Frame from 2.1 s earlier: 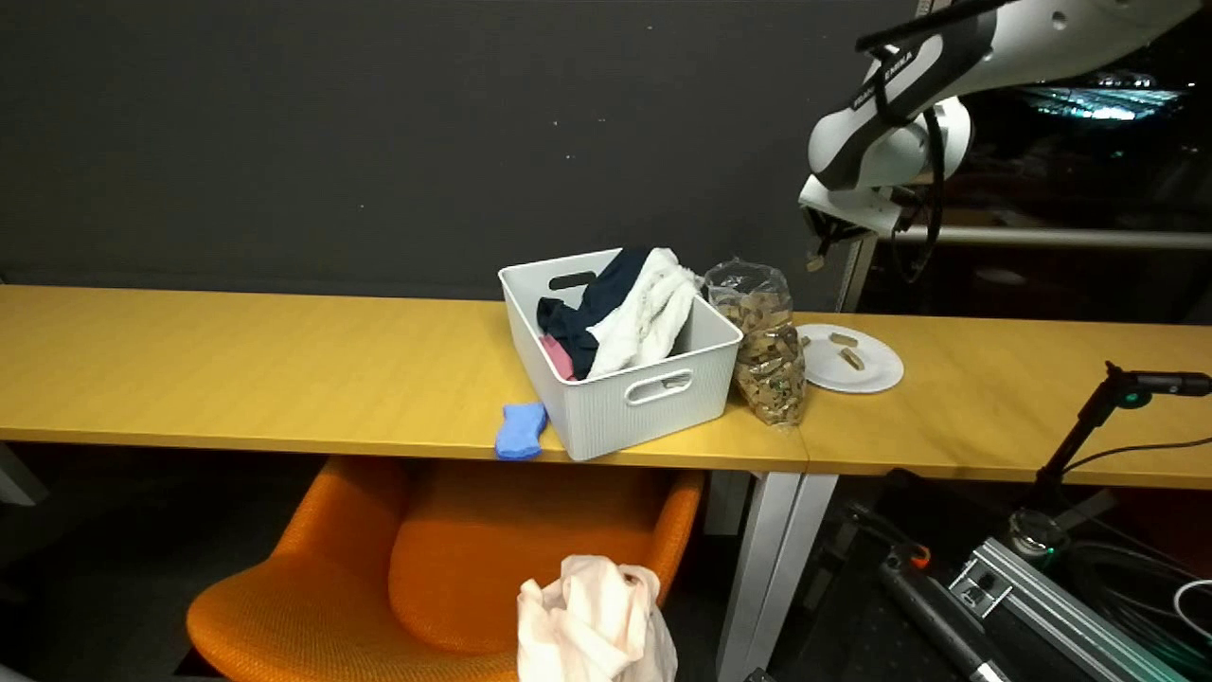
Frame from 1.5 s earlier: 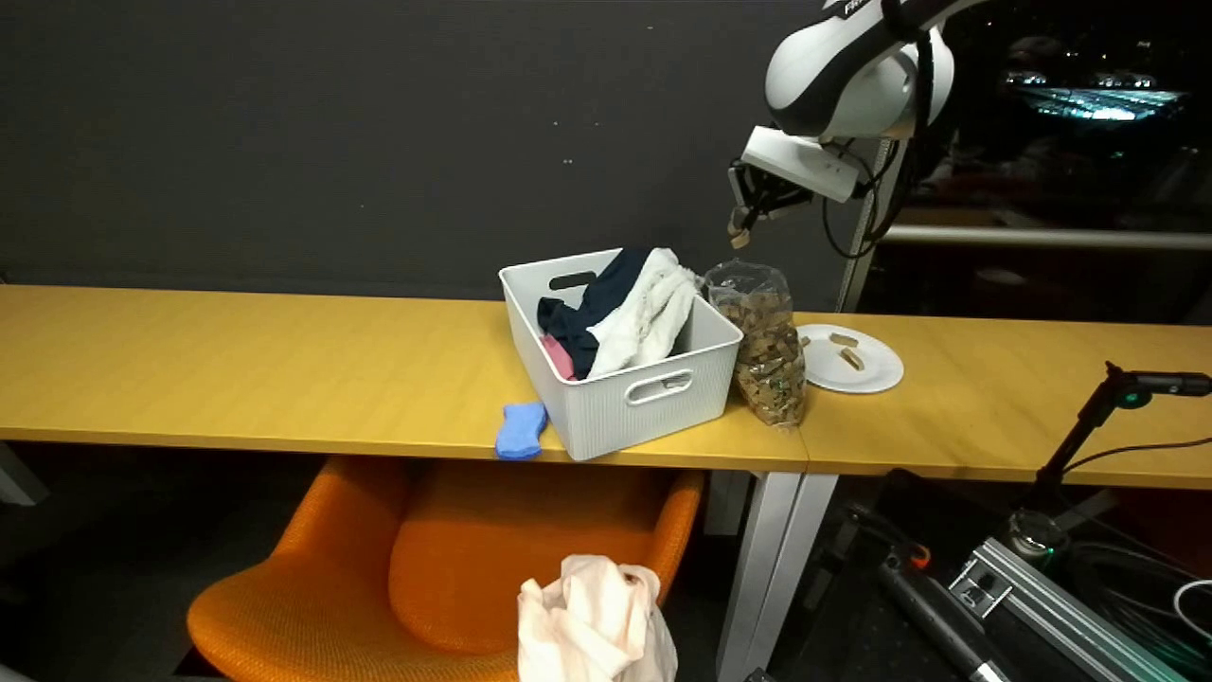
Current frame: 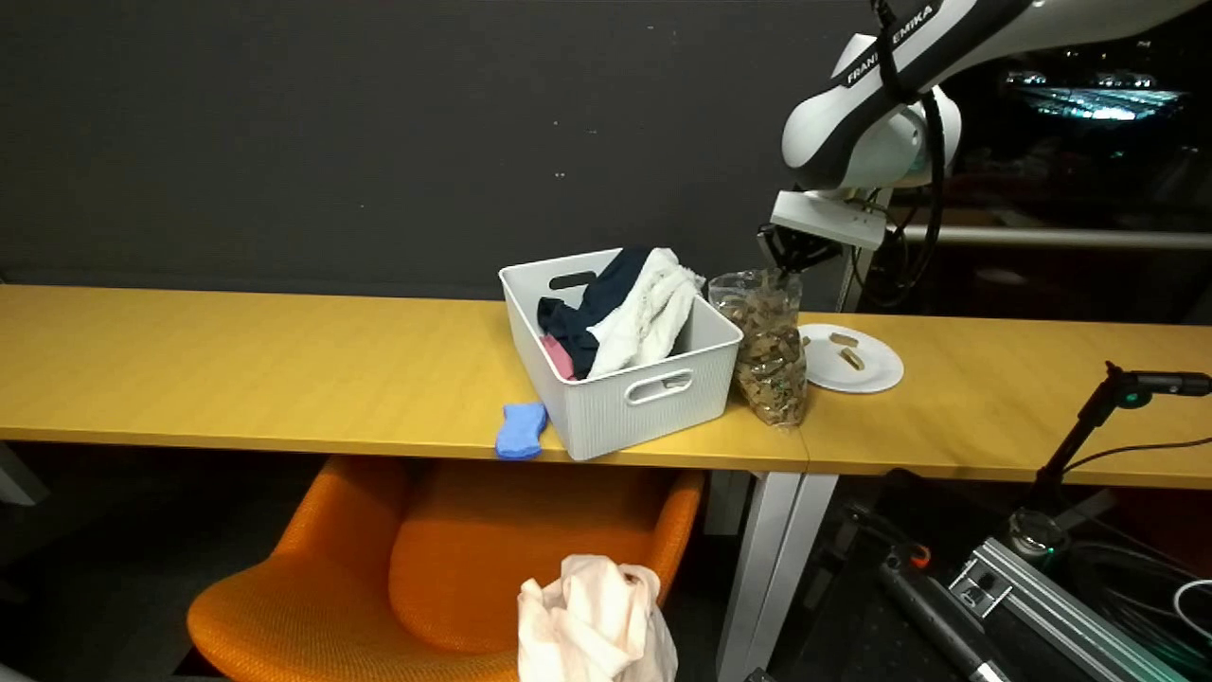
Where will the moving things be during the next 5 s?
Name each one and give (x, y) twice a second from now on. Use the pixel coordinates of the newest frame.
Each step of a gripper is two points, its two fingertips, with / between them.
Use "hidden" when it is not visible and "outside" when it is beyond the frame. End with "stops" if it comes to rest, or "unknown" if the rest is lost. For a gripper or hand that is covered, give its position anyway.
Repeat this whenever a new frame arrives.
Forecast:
gripper: (783, 287)/(782, 287) (791, 287)/(789, 287) (799, 280)/(778, 275) (838, 251)/(789, 234) (918, 259)/(862, 245) (939, 305)/(882, 294) (895, 342)/(843, 331) (878, 350)/(829, 338) (872, 355)/(822, 345) (864, 365)/(830, 358) (850, 376)/(845, 375)

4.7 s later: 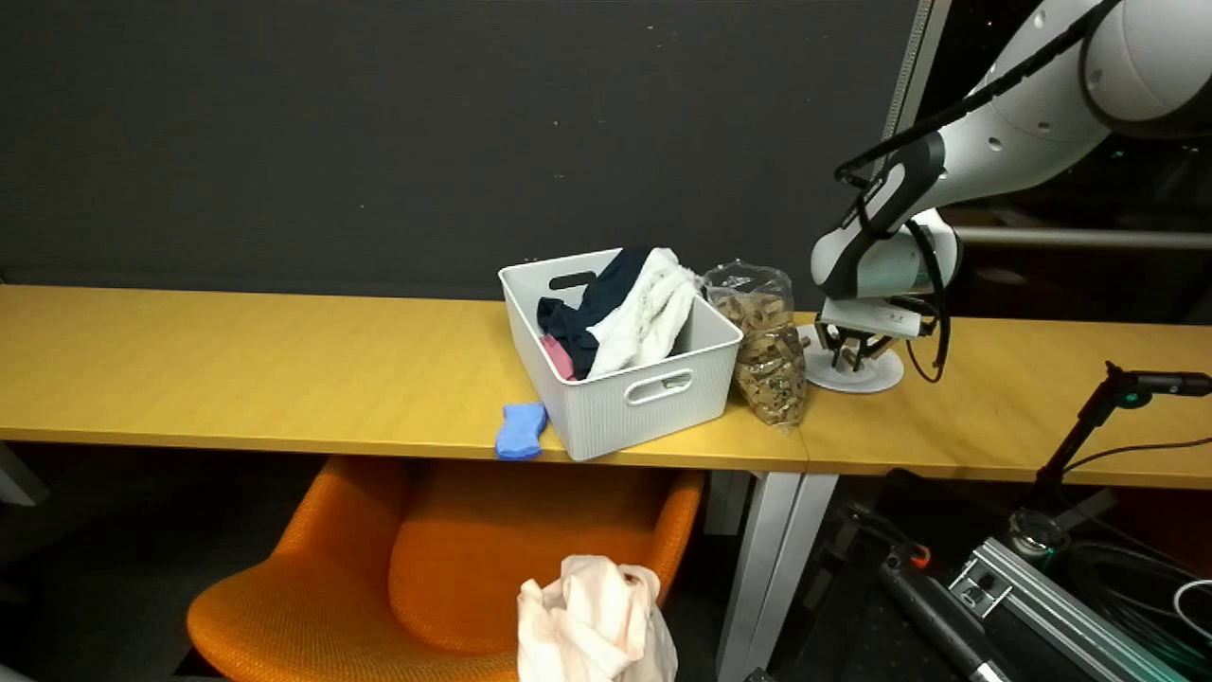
brown pasta piece: (803, 343) (803, 343) (806, 347) (811, 357) (816, 368) stops
brown pasta piece: (845, 339) hidden hidden hidden (867, 368) stops
brown pasta piece: (852, 358) (854, 359) (859, 361) (866, 373) (873, 388) (873, 390) (873, 390) (873, 390) (873, 390) (869, 391) (864, 392)
white plate: (843, 358) (844, 358) (850, 359) (858, 371) (865, 386) stops
gripper: (857, 368)/(837, 364) (848, 378)/(847, 378) (861, 380)/(860, 380) (861, 390)/(861, 390) (864, 408)/(863, 408) (874, 397)/(855, 395) (883, 358)/(835, 350) (895, 354)/(843, 347) (883, 372)/(833, 364) (870, 374)/(821, 364) (856, 376)/(813, 365)

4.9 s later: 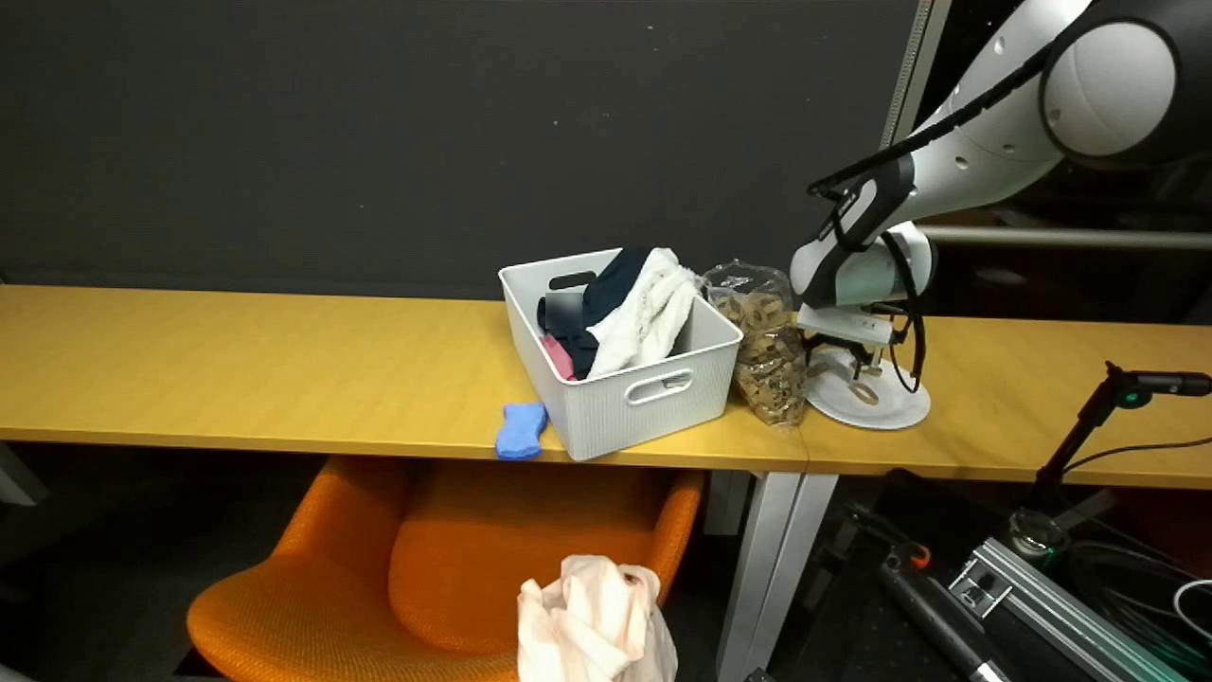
brown pasta piece: (818, 369) (832, 362) (837, 356) (864, 349) (875, 357) (877, 366) (879, 366) (880, 366) (878, 367) stops
gripper: (857, 375)/(811, 364) (847, 373)/(827, 368) (839, 361)/(838, 361) (868, 348)/(867, 348) (881, 360)/(880, 360) (892, 369)/(878, 365) (906, 376)/(867, 366) (904, 380)/(869, 371) (892, 380)/(881, 378) (880, 376)/(878, 376) (883, 367)/(882, 366)

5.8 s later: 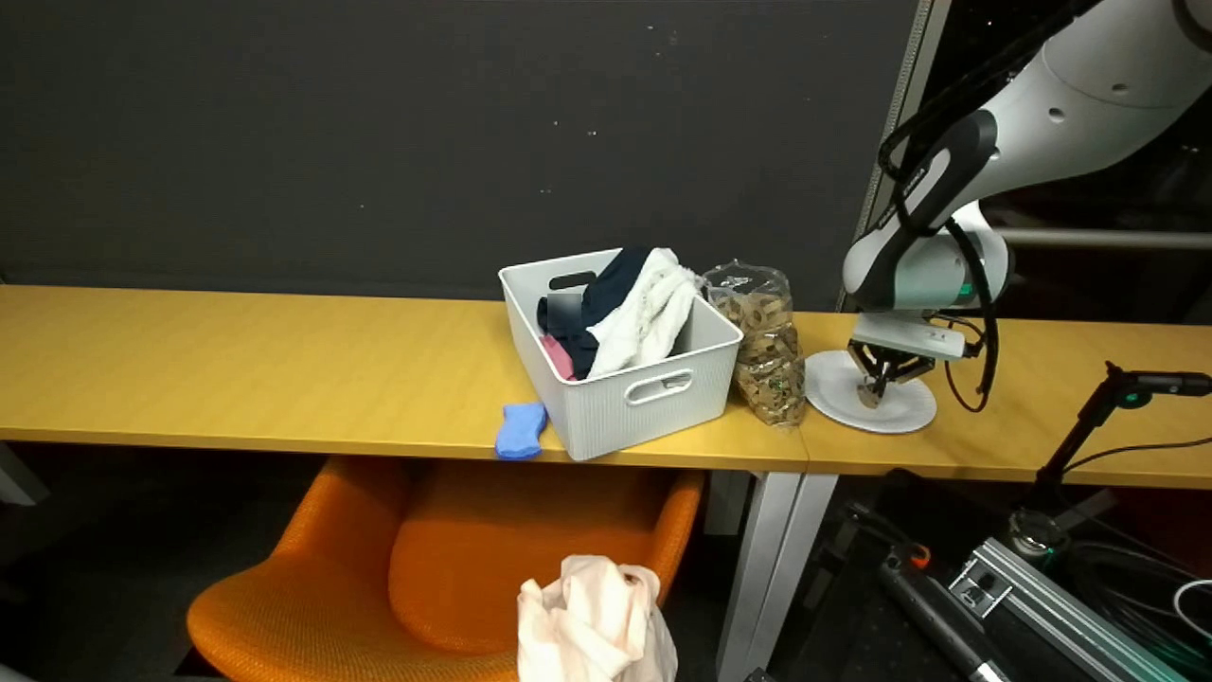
brown pasta piece: (873, 386) (873, 388) (874, 389) (881, 392) (879, 394) (875, 361) (871, 315) (842, 261) (784, 234) (749, 246) (761, 273)
brown pasta piece: (869, 390) (869, 392) (870, 393) (875, 396) (875, 397) (871, 365) (867, 319) (838, 265) (780, 238) (745, 250) (757, 277)
brown pasta piece: (867, 396) (867, 396) (868, 398) (871, 400) (871, 400) (868, 366) (863, 321) (836, 267) (778, 240) (743, 252) (754, 278)
gripper: (881, 394)/(879, 393) (889, 397)/(869, 392) (892, 399)/(869, 394) (895, 409)/(873, 405) (885, 409)/(882, 408) (884, 396)/(882, 395) (877, 338)/(875, 337) (854, 264)/(852, 264) (792, 241)/(789, 241) (753, 260)/(750, 260) (774, 279)/(771, 279)

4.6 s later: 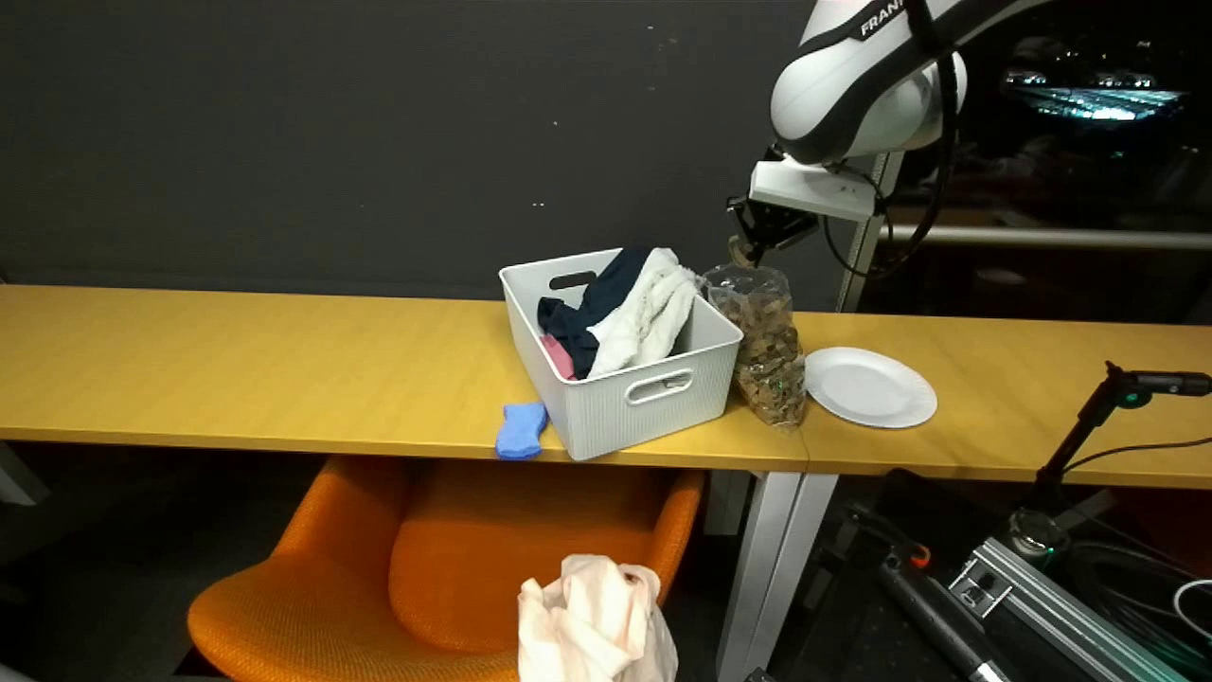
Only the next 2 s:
brown pasta piece: (744, 250) (766, 278) (770, 289) (768, 299) (765, 305)
brown pasta piece: (740, 254) (762, 282) (766, 293) (763, 303) (759, 309)
brown pasta piece: (739, 256) (758, 284) (762, 295) (758, 305) (754, 311)
gripper: (754, 263)/(752, 263) (777, 284)/(775, 284) (779, 294)/(777, 294) (795, 290)/(766, 285) (814, 259)/(757, 248)

